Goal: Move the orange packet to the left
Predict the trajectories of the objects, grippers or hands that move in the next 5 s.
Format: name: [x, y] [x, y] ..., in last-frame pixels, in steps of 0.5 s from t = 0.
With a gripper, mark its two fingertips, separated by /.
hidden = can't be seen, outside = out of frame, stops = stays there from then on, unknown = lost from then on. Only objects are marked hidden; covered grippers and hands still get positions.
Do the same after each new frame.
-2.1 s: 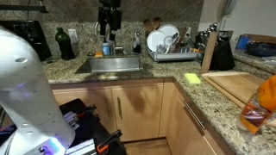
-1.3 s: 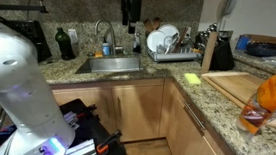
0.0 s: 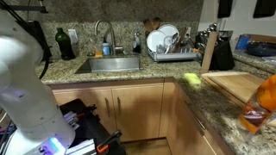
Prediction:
orange packet: [260, 108] [260, 108] [260, 108] [260, 108] [260, 108] [260, 108] [260, 108] [262, 112] [267, 113] [261, 102] [241, 82]
gripper: [270, 15]/[228, 17] outside/[243, 27] outside/[270, 32] outside/[261, 55] outside/[255, 68] outside/[263, 90] outside/[254, 90] outside/[257, 107] outside/[274, 103] [274, 92]/[274, 92] [245, 45]/[245, 45]

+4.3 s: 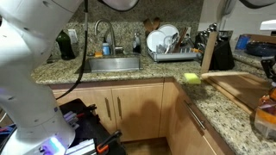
orange packet: [271, 111] [251, 91] [231, 72] [212, 62] [192, 56] [183, 53] [178, 51] [172, 50] [165, 52] [156, 53] [160, 56]
gripper: outside [265, 65]/[264, 64] [226, 48]/[225, 48] [223, 54]/[223, 54] [190, 49]/[190, 49] [186, 45]/[186, 45] [179, 44]/[179, 44] [176, 46]/[176, 46] [168, 48]/[168, 48] [159, 49]/[159, 49] [164, 51]/[164, 51]

